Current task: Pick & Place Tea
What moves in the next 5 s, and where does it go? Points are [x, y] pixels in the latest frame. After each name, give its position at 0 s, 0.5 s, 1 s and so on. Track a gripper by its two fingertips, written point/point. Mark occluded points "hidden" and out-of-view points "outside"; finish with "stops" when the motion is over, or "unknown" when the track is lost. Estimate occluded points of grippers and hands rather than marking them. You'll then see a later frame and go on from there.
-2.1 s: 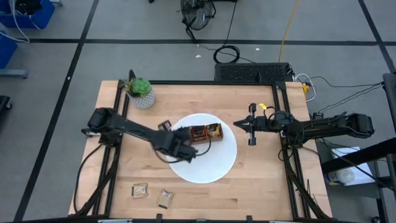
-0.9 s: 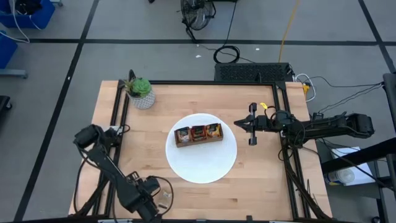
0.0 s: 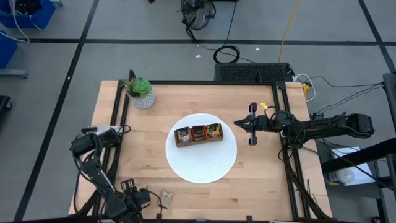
beige tea bag 1: [140, 190] [142, 190] [145, 186] [149, 182] [155, 173] hidden hidden hidden hidden hidden hidden
robot's left gripper: [134, 193]/[136, 202] [135, 192]/[136, 201] [137, 184]/[138, 193] [143, 181]/[145, 189] [144, 169]/[147, 177] [146, 165]/[150, 172] [151, 170]/[157, 176] [149, 175]/[157, 179] [150, 178]/[158, 180] [161, 177]/[161, 177] [177, 168]/[177, 168]

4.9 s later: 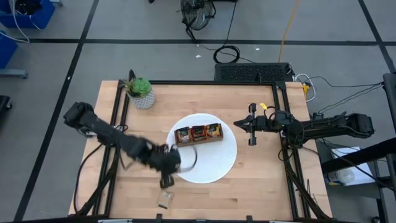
robot's left gripper: [176, 172]/[176, 172] [181, 140]/[181, 140] [181, 140]/[181, 140] [181, 139]/[181, 139] [182, 134]/[182, 136] [181, 121]/[181, 126] [186, 148]/[186, 148] [183, 133]/[183, 134] [182, 130]/[182, 131] [175, 144]/[175, 145] [167, 196]/[169, 199]

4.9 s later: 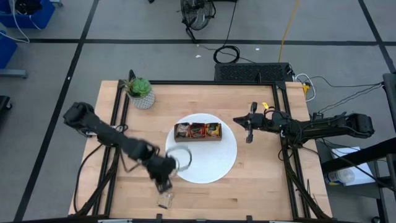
beige tea bag 2: [165, 199] hidden [183, 185] hidden hidden hidden hidden [174, 154] [184, 134] stops
robot's left gripper: [165, 182]/[166, 184] [165, 210]/[165, 210] [177, 188]/[178, 188] [194, 175]/[194, 175] [167, 170]/[167, 179] [167, 169]/[168, 179] [166, 174]/[166, 176] [170, 154]/[170, 154] [181, 126]/[181, 126] [180, 127]/[180, 127] [178, 131]/[178, 131]
robot's right gripper: [233, 119]/[233, 119] [232, 121]/[232, 121] [232, 126]/[232, 126] [230, 127]/[230, 127] stops

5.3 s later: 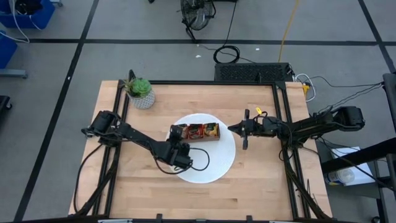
robot's left gripper: [178, 134]/[178, 136] [185, 133]/[185, 139] [172, 117]/[177, 124] [163, 120]/[164, 129] [151, 120]/[152, 129] stops
robot's right gripper: [227, 128]/[227, 128] [227, 128]/[227, 128] [228, 126]/[228, 126] [237, 124]/[237, 124] [247, 122]/[247, 122] stops

